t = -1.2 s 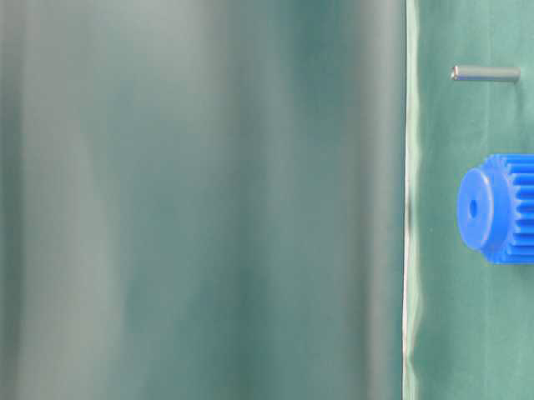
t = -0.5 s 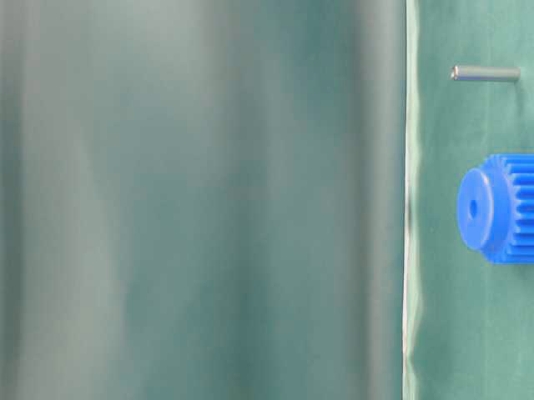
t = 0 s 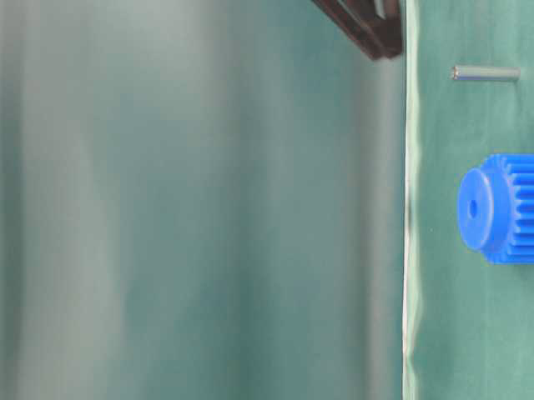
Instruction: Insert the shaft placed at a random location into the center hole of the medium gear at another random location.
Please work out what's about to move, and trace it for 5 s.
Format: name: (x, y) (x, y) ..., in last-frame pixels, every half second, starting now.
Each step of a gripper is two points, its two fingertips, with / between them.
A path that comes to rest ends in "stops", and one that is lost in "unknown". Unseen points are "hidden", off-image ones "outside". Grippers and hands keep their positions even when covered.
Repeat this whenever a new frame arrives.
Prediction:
silver metal shaft: (486, 73) (486, 74) (486, 74) (467, 77) (385, 87) (381, 107) (395, 172) (409, 209) (423, 213) (436, 217) (416, 215)
black robot gripper: (393, 54)/(377, 56) (417, 65)/(405, 64) (441, 76)/(433, 72) (441, 87)/(438, 80) (360, 97)/(358, 89) (357, 118)/(355, 110) (369, 183)/(367, 175) (384, 221)/(381, 214) (397, 226)/(395, 218) (411, 231)/(408, 223) (392, 228)/(389, 221)

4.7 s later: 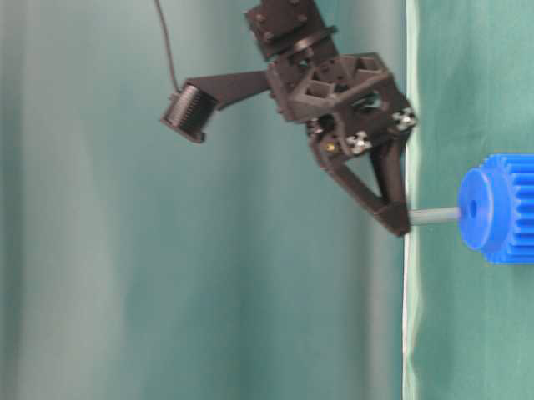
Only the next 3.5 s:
silver metal shaft: (427, 217) (418, 213) (444, 209) (450, 210) (468, 210) (488, 211) (492, 211) (492, 212)
black robot gripper: (402, 230)/(400, 223) (394, 227)/(392, 219) (419, 225)/(417, 218) (425, 226)/(423, 218) (443, 224)/(440, 216) (463, 225)/(461, 217) (455, 226)/(442, 215) (440, 227)/(415, 213)

